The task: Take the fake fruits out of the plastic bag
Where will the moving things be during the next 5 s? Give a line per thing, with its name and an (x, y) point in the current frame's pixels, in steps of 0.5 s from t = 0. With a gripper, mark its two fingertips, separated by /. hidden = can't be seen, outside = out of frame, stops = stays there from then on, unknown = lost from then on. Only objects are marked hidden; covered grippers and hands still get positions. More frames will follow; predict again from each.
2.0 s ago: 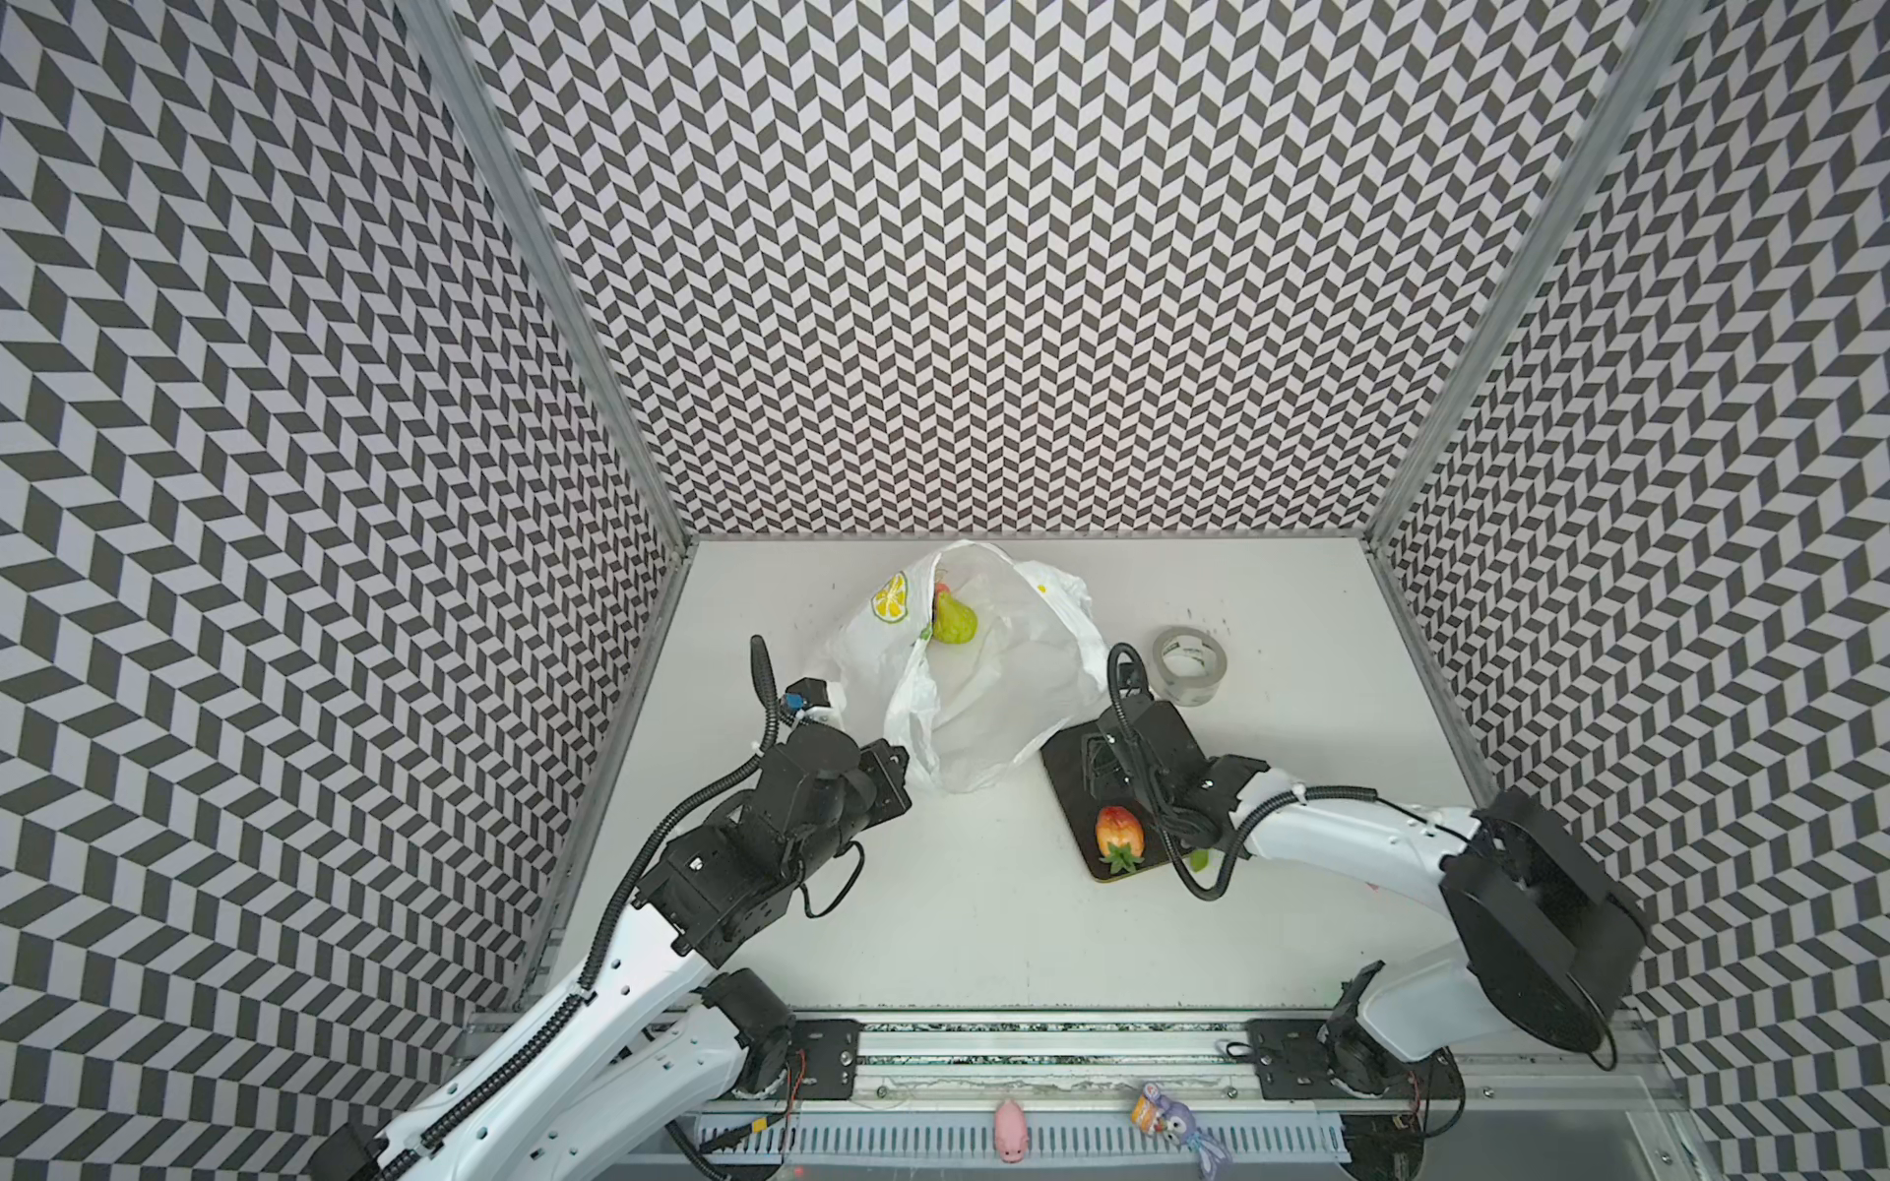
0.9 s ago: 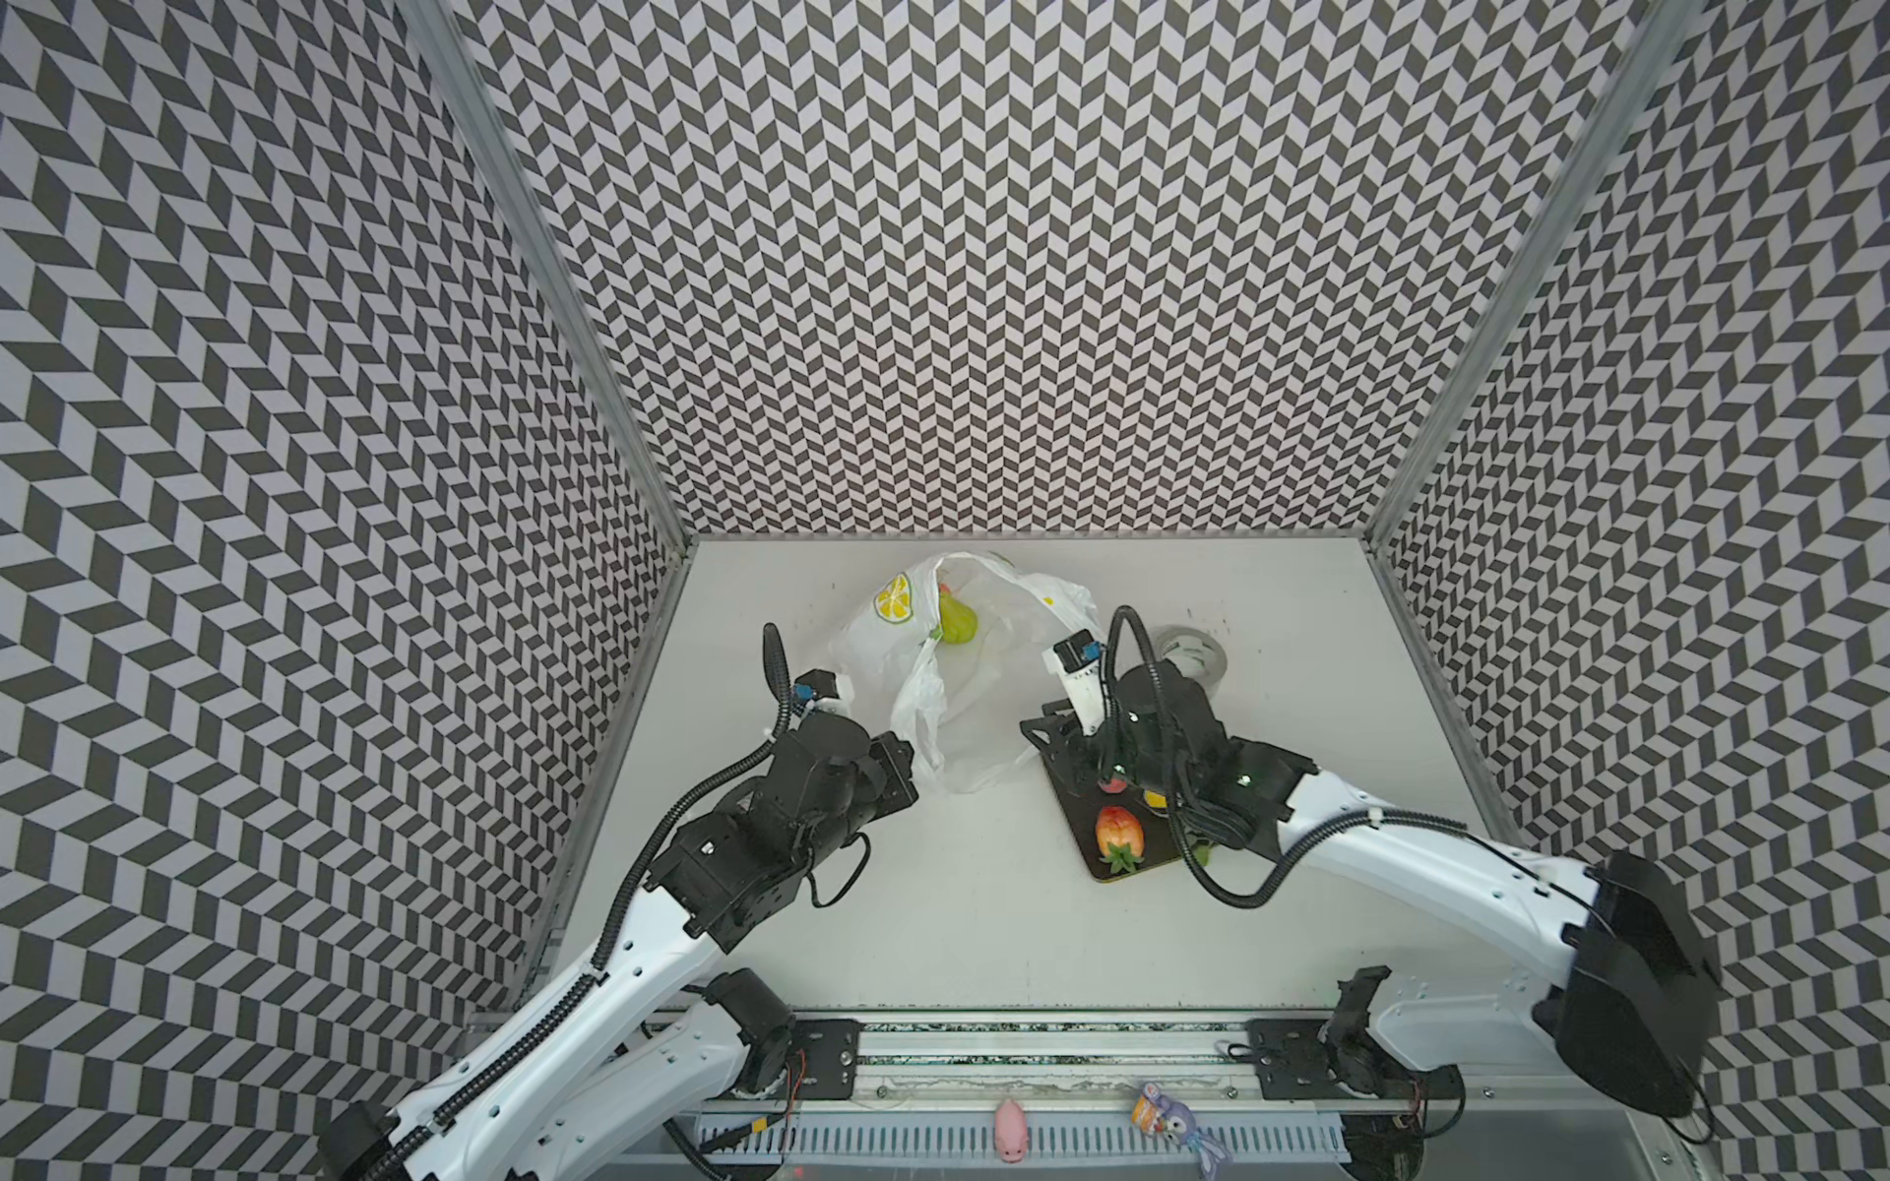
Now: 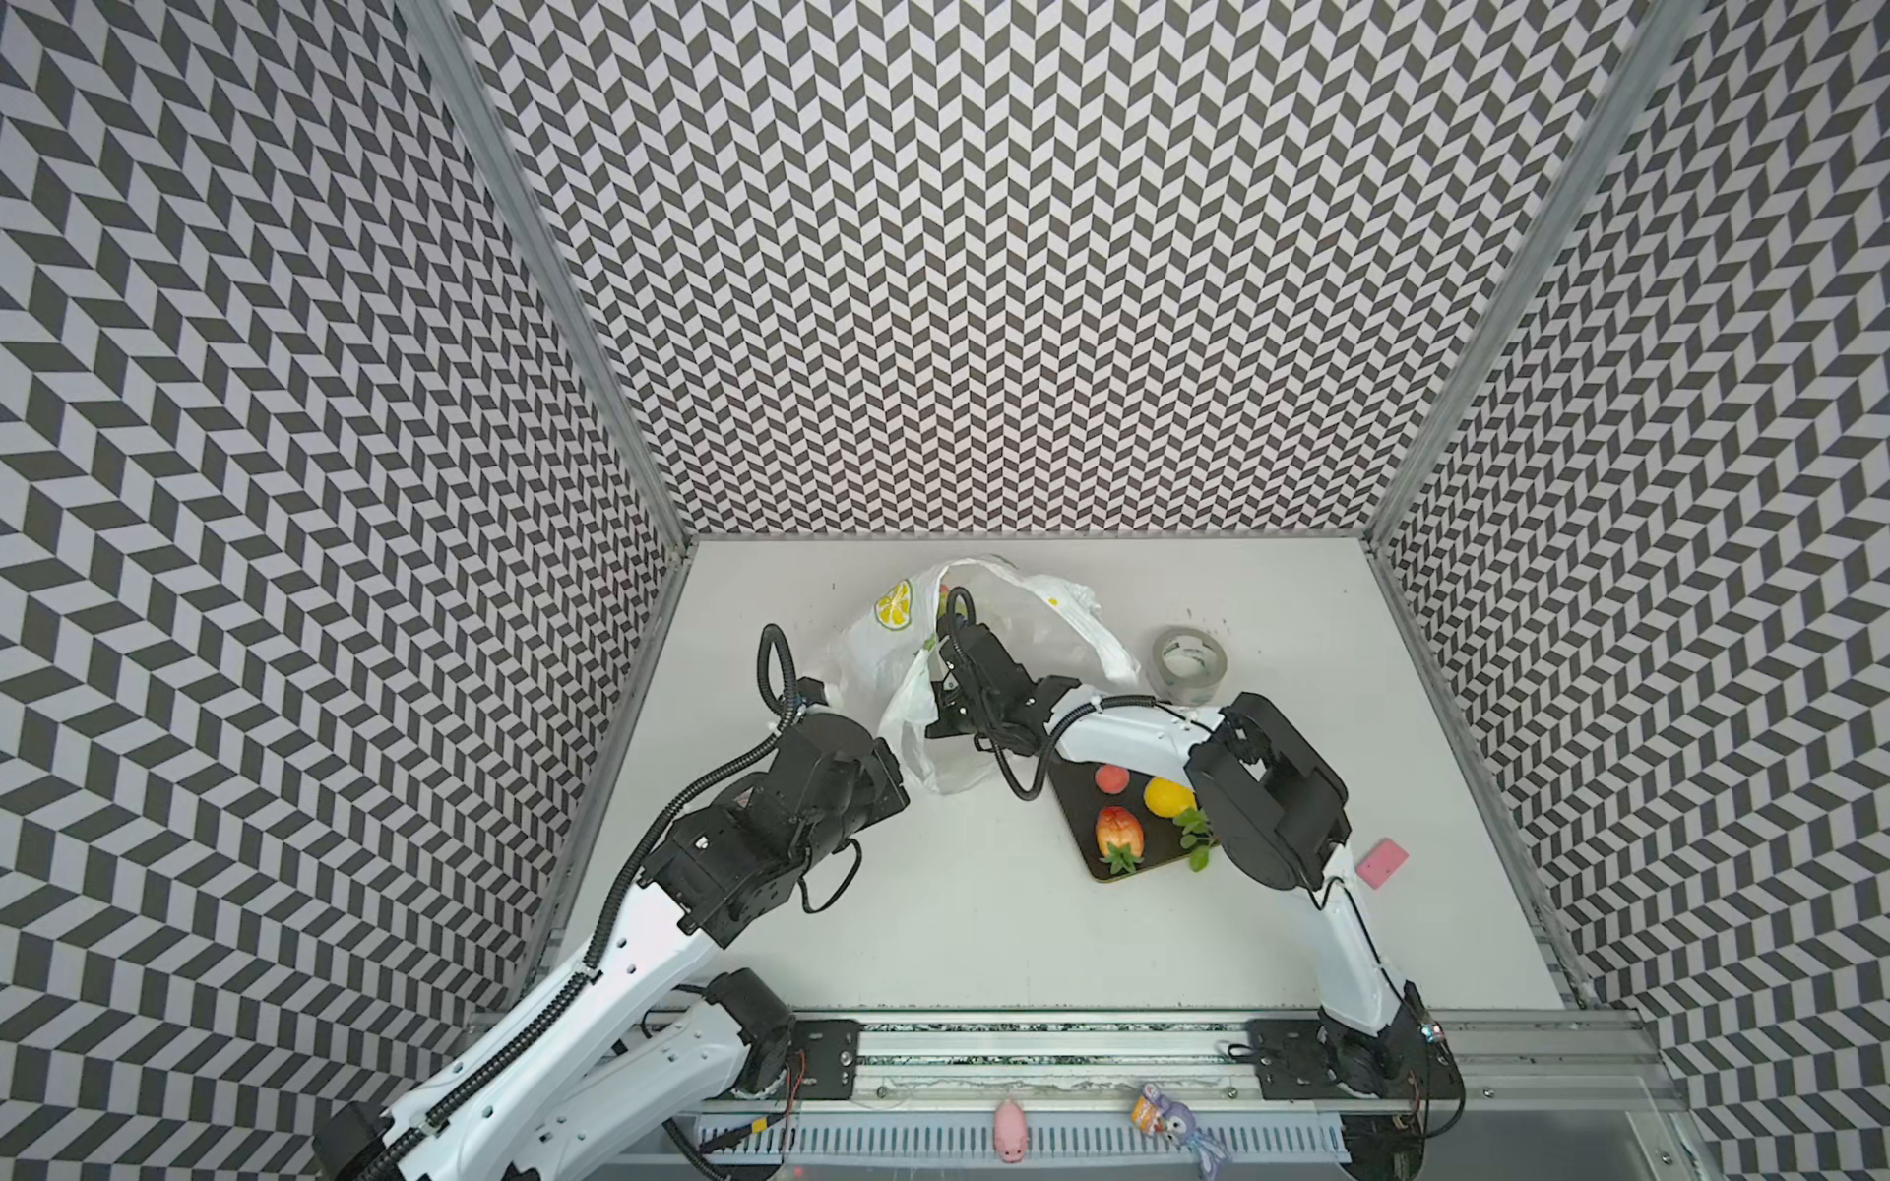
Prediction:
left gripper: (898, 762)/(904, 771) (889, 769)/(897, 778) (862, 722)/(878, 747) (807, 617)/(826, 649) (822, 610)/(837, 639) (836, 628)/(843, 653) (864, 629)/(868, 648) (895, 626)/(898, 638) (865, 648)/(868, 657) (859, 670)/(862, 679) (856, 670)/(859, 679)
right gripper: (930, 732)/(936, 685) (923, 711)/(938, 669) (901, 687)/(919, 655) (904, 685)/(921, 653) (901, 683)/(919, 649) (898, 680)/(916, 645) (915, 684)/(930, 648) (936, 691)/(948, 653) (919, 698)/(933, 665) (943, 718)/(940, 684) (983, 729)/(978, 691)

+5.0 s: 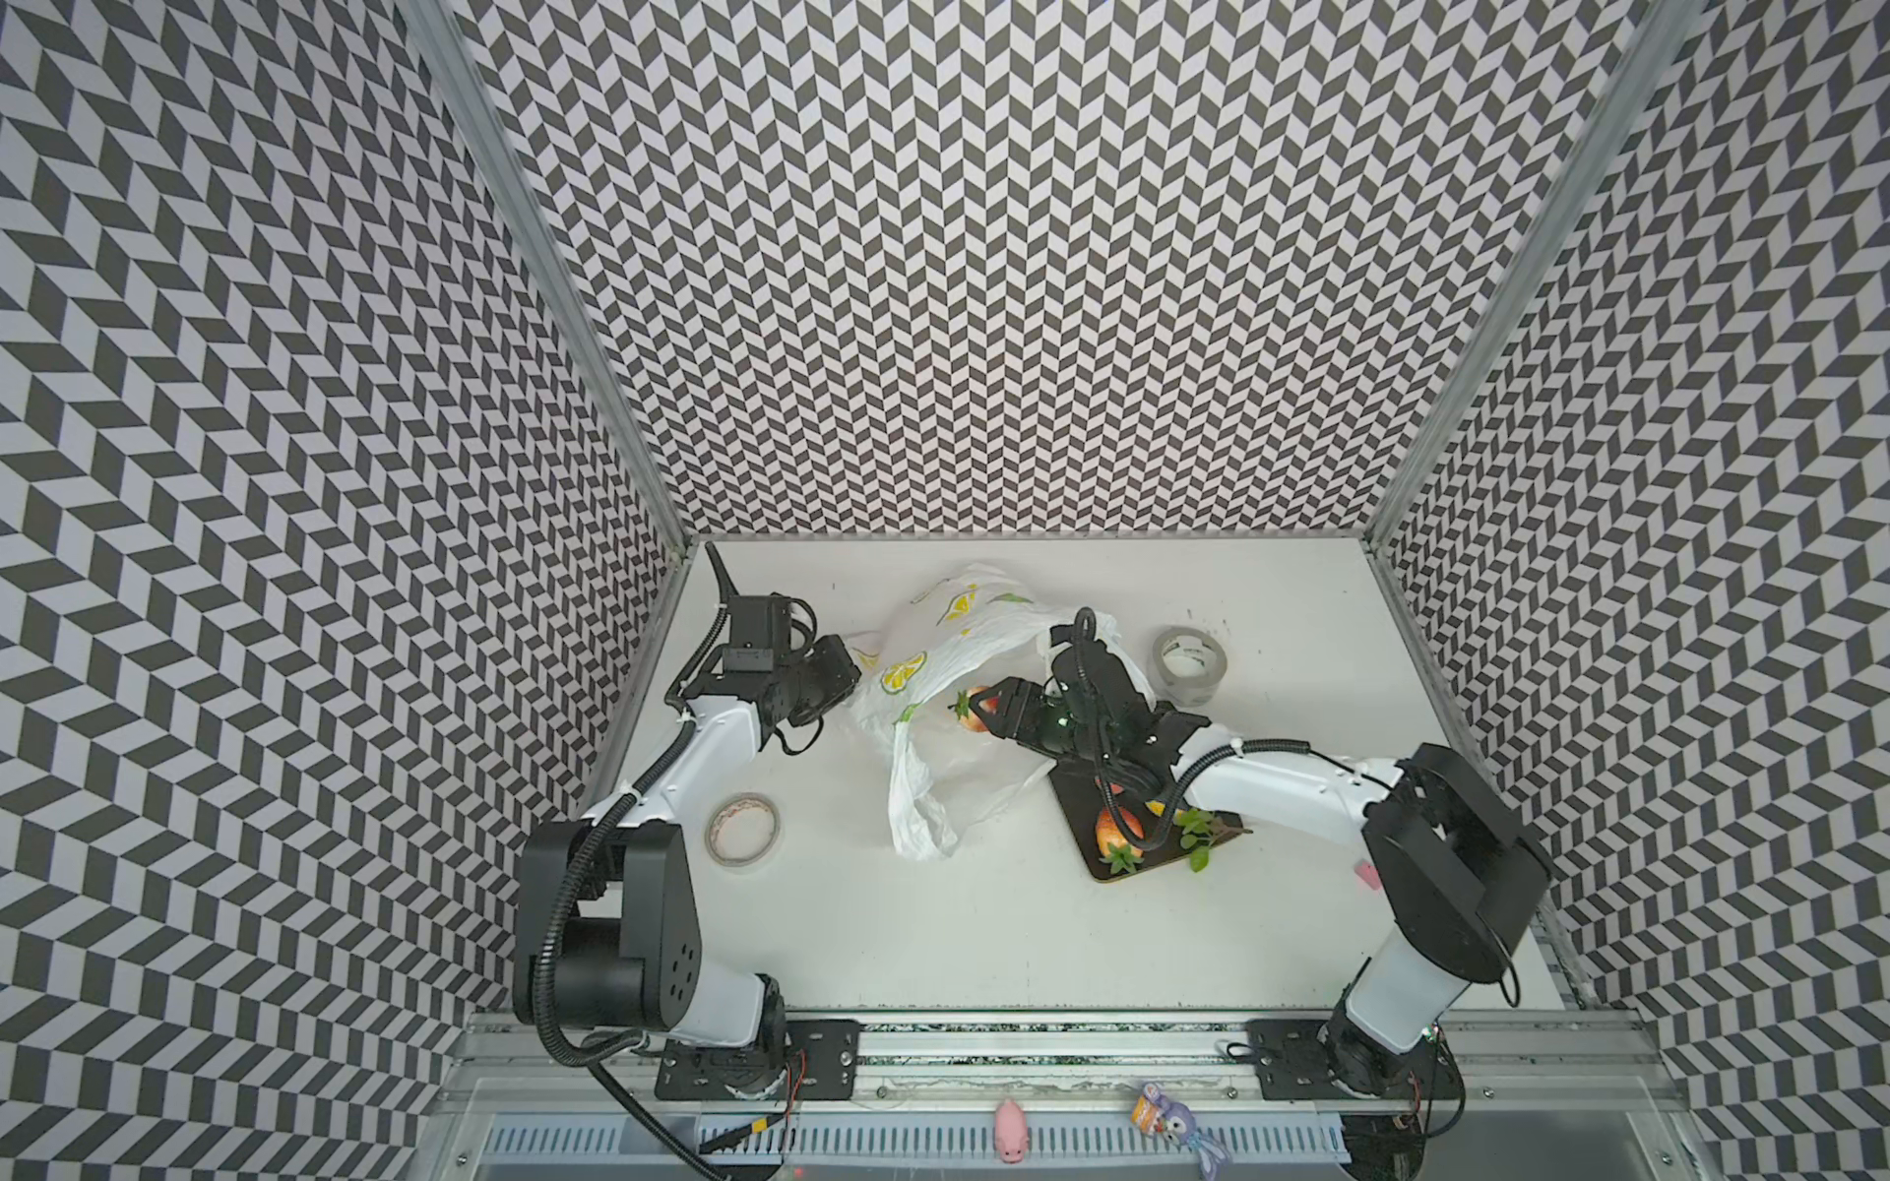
red-yellow fake fruit with green top: (978, 709) (1034, 723) (1180, 686) (1229, 710) (1184, 729) hidden hidden hidden hidden hidden hidden
right gripper: (983, 729)/(978, 691) (1045, 744)/(1037, 706) (1187, 709)/(1181, 668) (1228, 730)/(1218, 692) (1174, 748)/(1170, 709) (1165, 748)/(1157, 709) (1184, 744)/(1179, 703) (1093, 786)/(1076, 749) (1018, 822)/(991, 785) (986, 812)/(966, 768) (972, 774)/(960, 732)

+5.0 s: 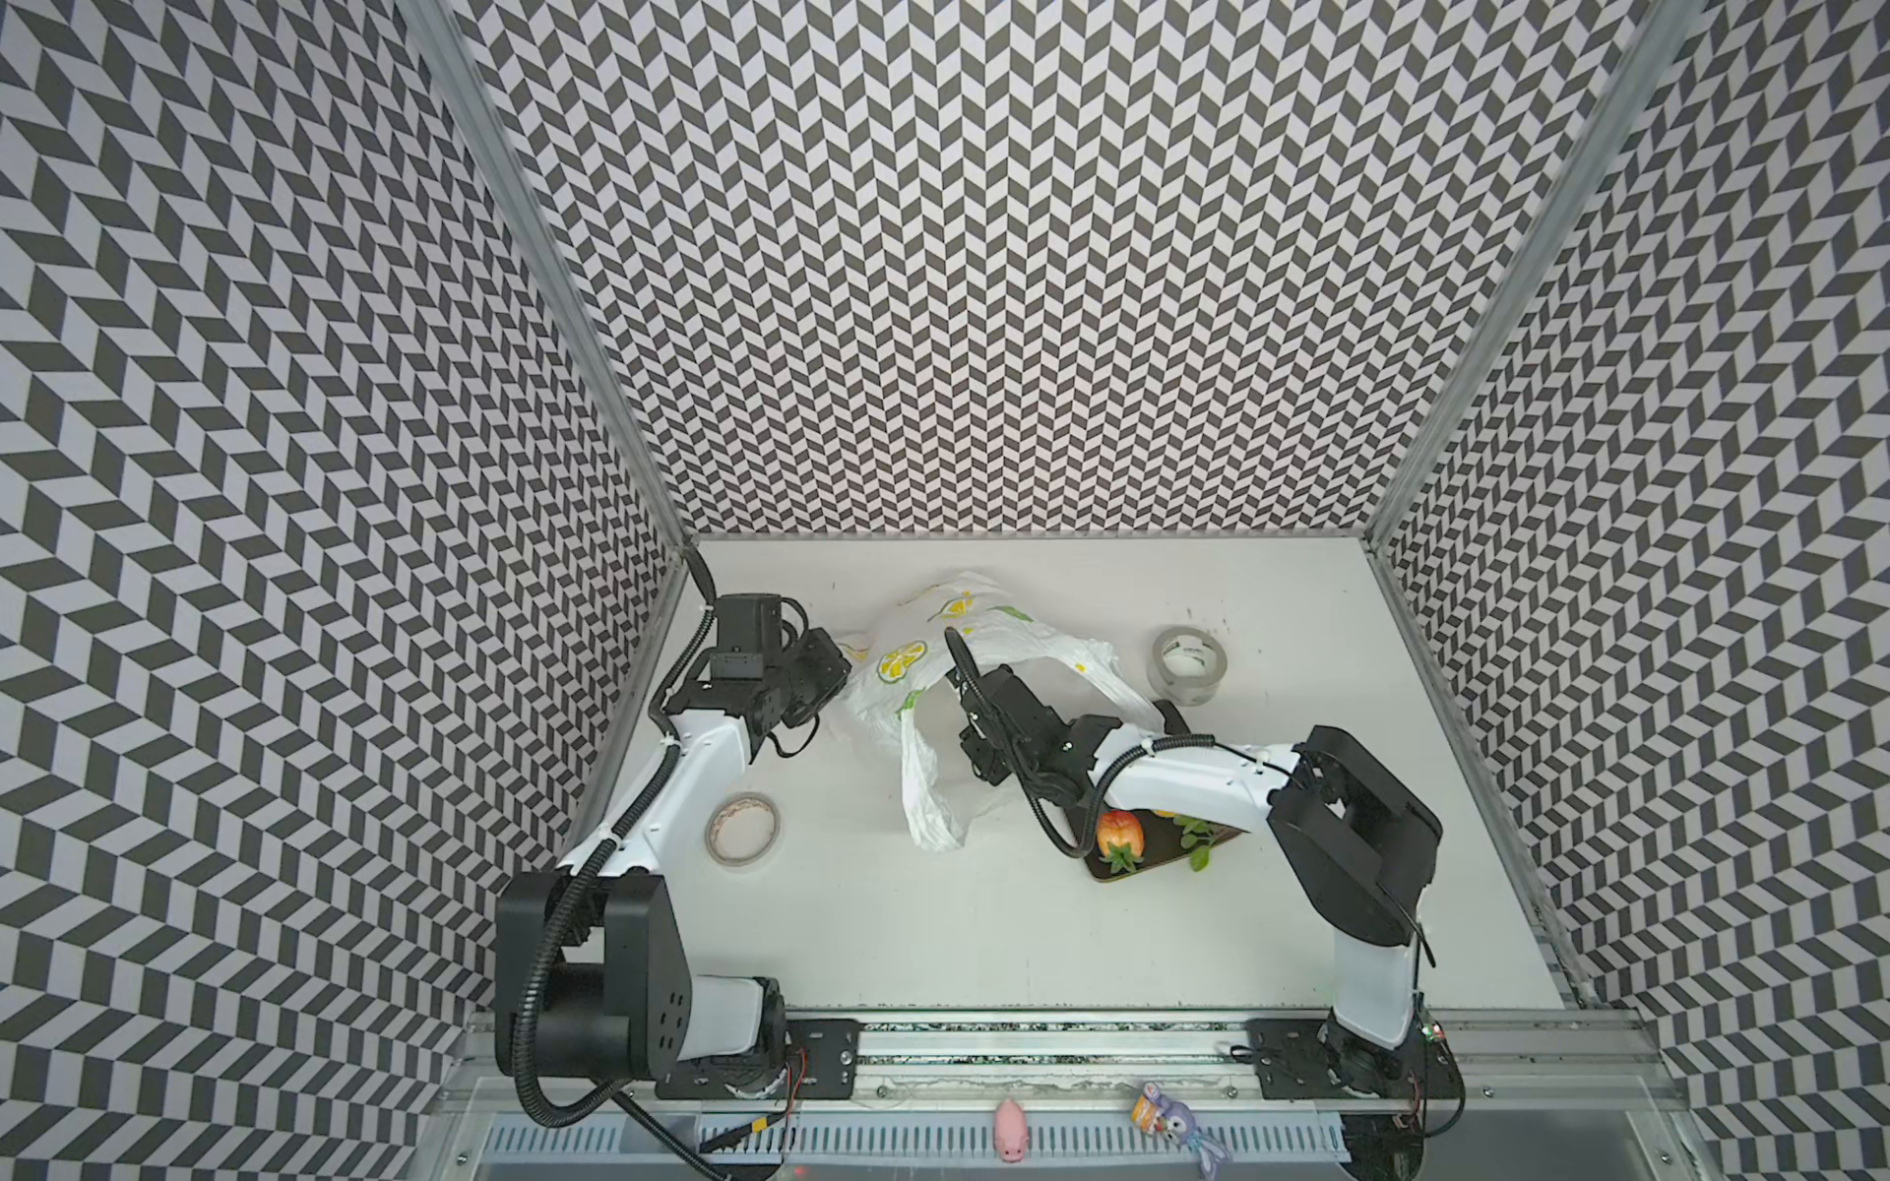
left gripper: (847, 664)/(850, 673) (850, 664)/(854, 673) (853, 662)/(856, 671) (855, 644)/(858, 655) (855, 620)/(861, 644) (849, 595)/(859, 629) (854, 625)/(857, 656) (860, 638)/(860, 665) stops
right gripper: (972, 774)/(960, 732) (986, 756)/(972, 715) (972, 730)/(953, 694) (953, 704)/(942, 665) (959, 708)/(953, 668) (944, 702)/(945, 661) (921, 709)/(926, 670) (918, 708)/(924, 670) (935, 703)/(941, 665) (944, 705)/(950, 667) (960, 715)/(957, 679)

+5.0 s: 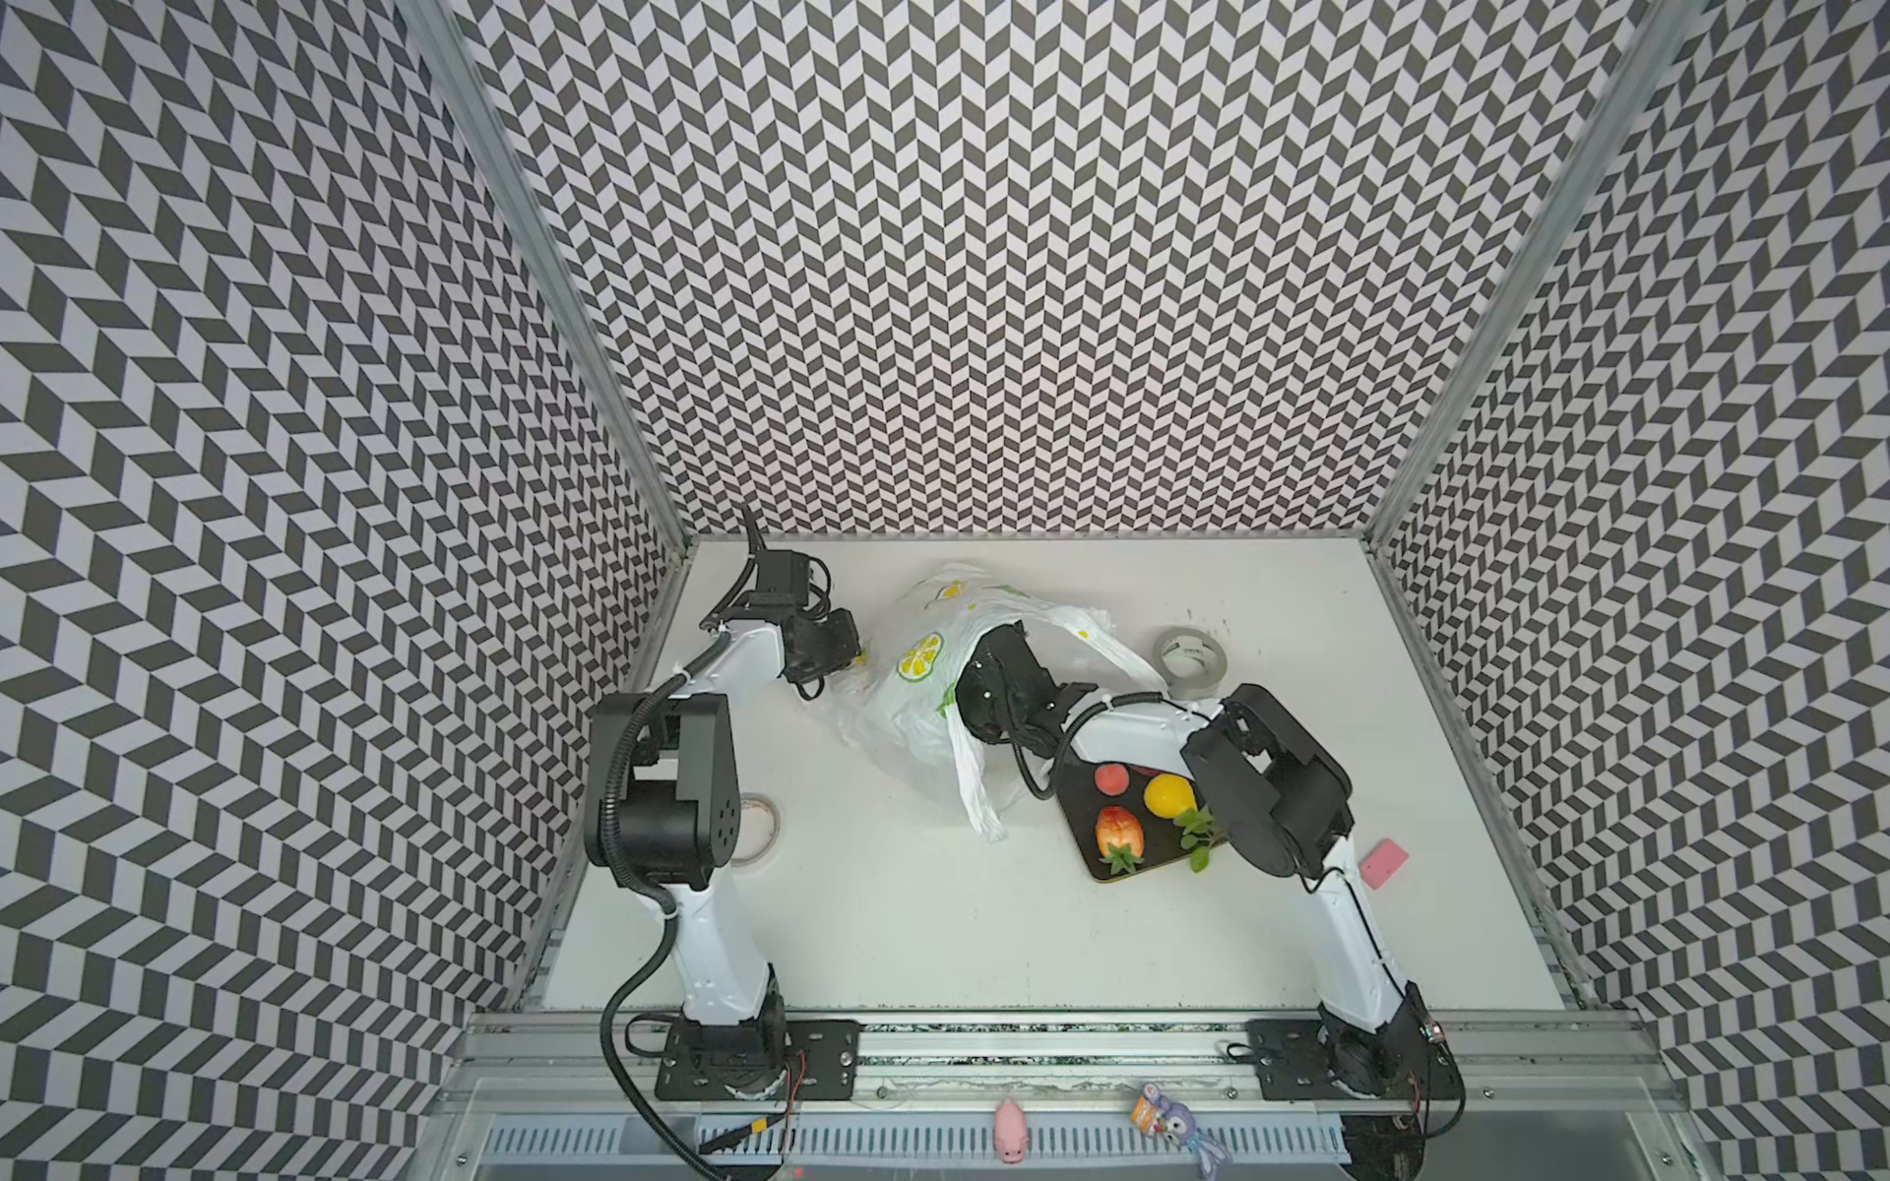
red fake apple: hidden (1001, 715) (1063, 735) (1131, 770) (1144, 784) (1113, 785) (1100, 785) hidden hidden (1101, 785) (1101, 785)
small pink fake peach: (1113, 777) (1113, 777) (1113, 777) (1113, 777) (1113, 777) (1079, 766) (1070, 760) hidden hidden hidden hidden
left gripper: (859, 647)/(859, 655) (853, 657)/(853, 665) (847, 659)/(847, 668) (845, 661)/(845, 670) (845, 661)/(845, 670) (845, 661)/(845, 670) (845, 661)/(845, 670) (845, 660)/(845, 668) (845, 658)/(845, 667) (847, 661)/(847, 673) (821, 555)/(836, 590)
right gripper: (960, 715)/(957, 679) (1008, 734)/(993, 697) (1080, 755)/(1066, 717) (1144, 791)/(1131, 752) (1152, 804)/(1140, 766) (1147, 800)/(1141, 755) (1106, 790)/(1089, 744) (1029, 789)/(1005, 753) (960, 765)/(948, 732) (957, 744)/(948, 709) (963, 741)/(957, 703)

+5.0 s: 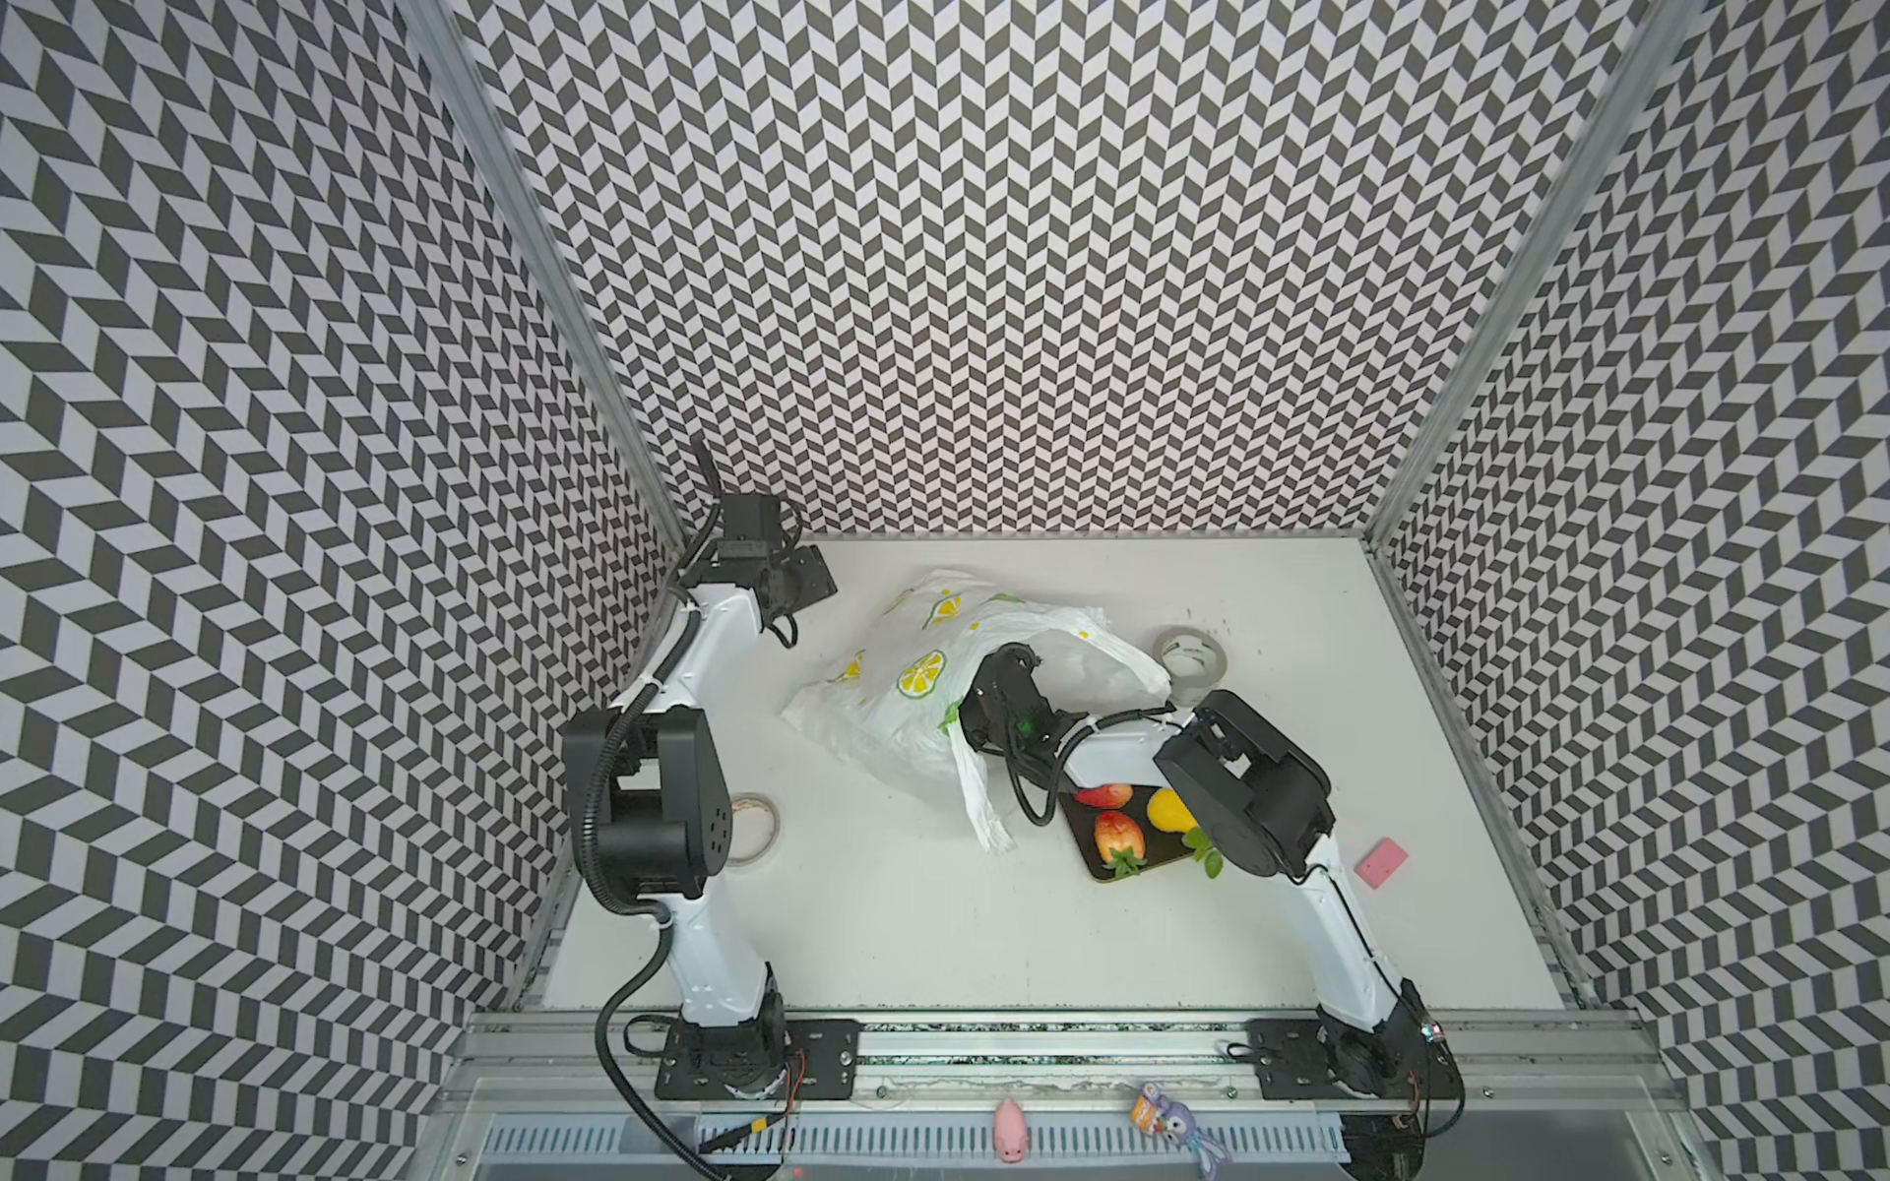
left gripper: (821, 555)/(836, 590) (989, 555)/(989, 599) (1007, 664)/(1001, 715) (1001, 703)/(983, 744) (945, 735)/(927, 777) (933, 753)/(918, 797) (918, 679)/(918, 726) (812, 585)/(830, 617) (845, 614)/(854, 641) (863, 632)/(863, 659) (866, 636)/(865, 662)
right gripper: (963, 741)/(957, 703) (969, 741)/(963, 703) (969, 741)/(963, 703) (969, 741)/(963, 703) (960, 732)/(954, 694) (954, 717)/(951, 679) (951, 715)/(951, 676) (948, 715)/(951, 676) (933, 709)/(939, 670) (917, 702)/(923, 664) (915, 701)/(920, 663)

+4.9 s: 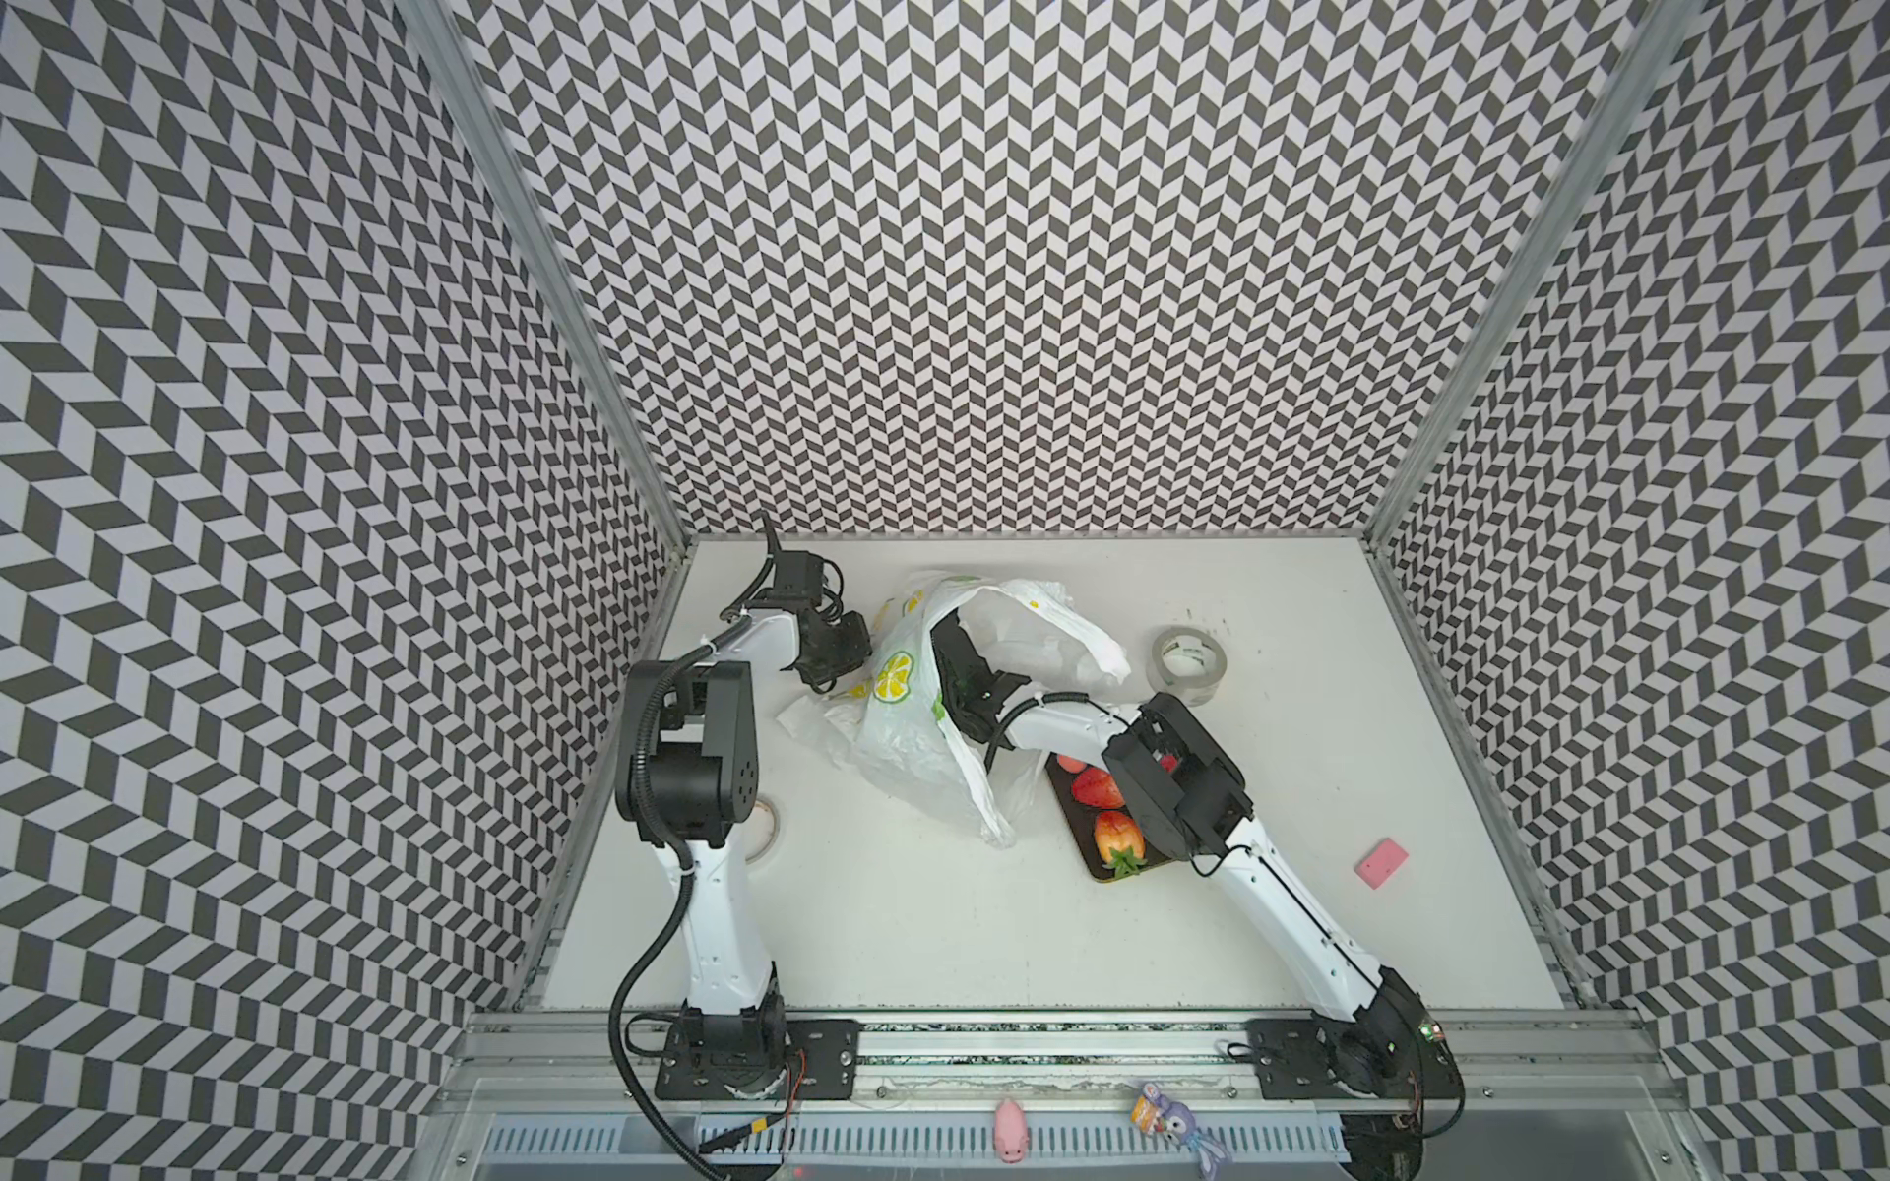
crimson fake fruit: hidden hidden hidden hidden hidden hidden (1041, 732) (1133, 769) (1144, 774) stops
left gripper: (865, 635)/(865, 661) (868, 640)/(865, 667) (857, 625)/(858, 655) (826, 603)/(839, 636) (837, 657)/(840, 691) (849, 701)/(840, 727) (829, 692)/(826, 704) stops
right gripper: (910, 700)/(916, 661) (934, 708)/(940, 670) (968, 712)/(971, 672) (989, 715)/(989, 673) (988, 715)/(988, 673) (997, 722)/(988, 679) (1045, 745)/(1021, 700) (1147, 786)/(1135, 743) (1155, 790)/(1138, 750) (1159, 793)/(1134, 747) (1161, 791)/(1128, 738)

